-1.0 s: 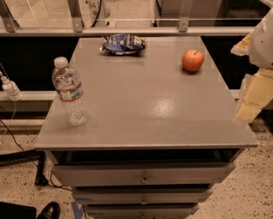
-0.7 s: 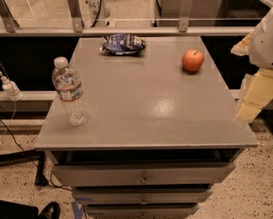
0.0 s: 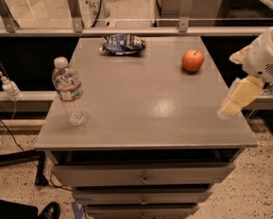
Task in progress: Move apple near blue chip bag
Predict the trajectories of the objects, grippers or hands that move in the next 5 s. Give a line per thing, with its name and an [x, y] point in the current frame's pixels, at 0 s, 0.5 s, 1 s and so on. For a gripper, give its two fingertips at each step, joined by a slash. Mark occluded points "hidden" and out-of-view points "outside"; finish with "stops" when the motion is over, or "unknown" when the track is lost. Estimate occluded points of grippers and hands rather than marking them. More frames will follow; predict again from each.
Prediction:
red apple: [193, 60] [193, 60] [193, 60] [193, 60] [193, 60] [193, 60] [193, 60] [196, 56] [197, 48] [195, 49] [183, 50]
robot gripper: [220, 115]/[230, 59] [209, 101]/[231, 54] [198, 86]/[229, 47] [190, 76]/[223, 46] [186, 70]/[219, 47] [184, 68]/[215, 50] [183, 67]/[207, 53] [186, 60]/[201, 50] [187, 52]/[199, 43] [185, 53]/[197, 43] [173, 54]/[186, 43]

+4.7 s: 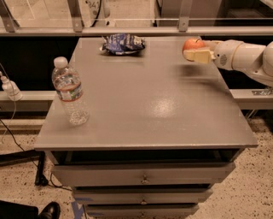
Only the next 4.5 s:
red apple: [194, 50] [177, 50] [162, 49] [150, 49] [143, 51] [140, 52] [141, 50] [143, 48] stops
blue chip bag: [123, 44] [123, 44] [123, 44] [122, 44] [119, 42] stops
robot gripper: [184, 53]/[197, 44] [168, 54]/[181, 43] [154, 54]/[166, 42] [142, 55]/[153, 41] [135, 57]/[145, 43] [133, 58]/[142, 43] [133, 56]/[143, 42] [134, 54]/[147, 38] [135, 59]/[154, 34] [136, 62]/[159, 32]

